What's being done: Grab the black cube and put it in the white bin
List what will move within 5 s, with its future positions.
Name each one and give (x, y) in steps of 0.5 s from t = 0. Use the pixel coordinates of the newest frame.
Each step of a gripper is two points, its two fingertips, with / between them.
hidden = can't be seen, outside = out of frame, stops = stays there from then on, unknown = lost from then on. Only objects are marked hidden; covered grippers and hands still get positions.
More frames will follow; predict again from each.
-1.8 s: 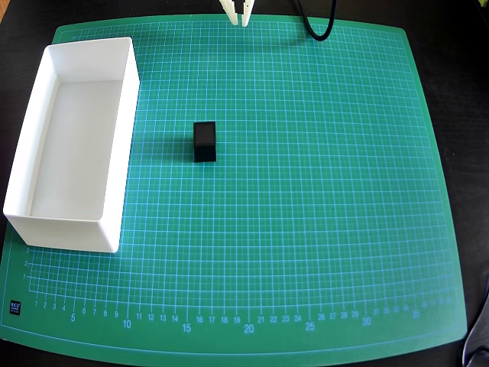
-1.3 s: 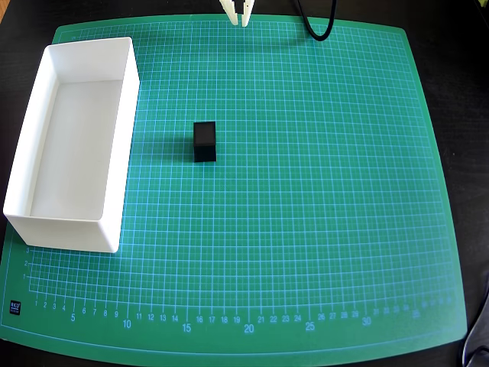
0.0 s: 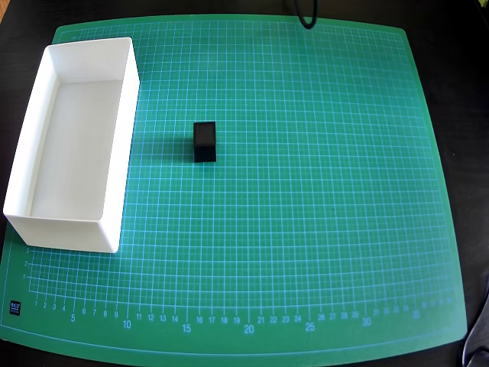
black cube: (205, 141) (205, 141) (205, 141) (205, 141) (205, 141) hidden hidden hidden (189, 20) (136, 11) (88, 26)
white gripper: outside (157, 39)/(219, 52) (149, 91)/(214, 106) (161, 124)/(224, 137) (170, 134)/(230, 145) (164, 146)/(222, 154) (174, 154)/(219, 159) (185, 131)/(215, 131) (176, 65)/(209, 66) (122, 28)/(153, 31) (77, 40)/(103, 45)

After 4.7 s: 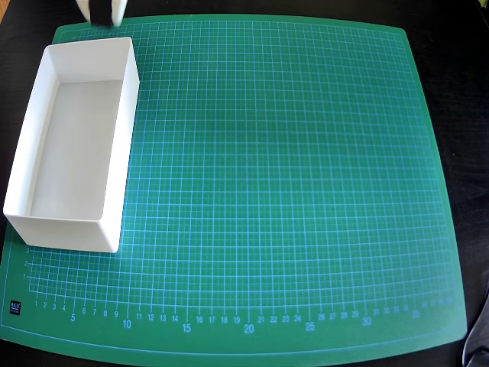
black cube: (101, 5) (80, 39) (59, 73) (58, 100) (57, 126) (57, 153) stops
white gripper: (89, 21)/(117, 25) (69, 52)/(94, 58) (49, 83)/(70, 91) (45, 82)/(69, 91) (41, 80)/(68, 90) (37, 79)/(67, 90) outside outside outside outside (184, 14)/(229, 16)

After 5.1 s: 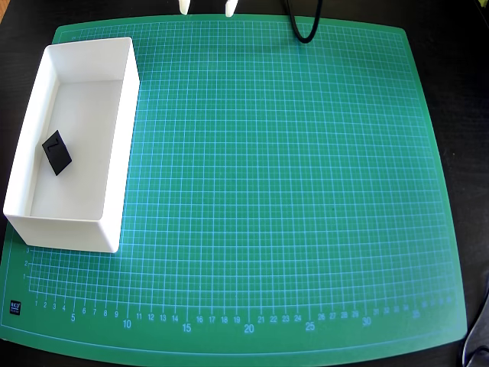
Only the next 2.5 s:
white gripper: (184, 14)/(229, 16) (188, 23)/(230, 25) (193, 31)/(230, 32) (213, 32)/(231, 32) (222, 30)/(231, 31) (222, 30)/(231, 31)

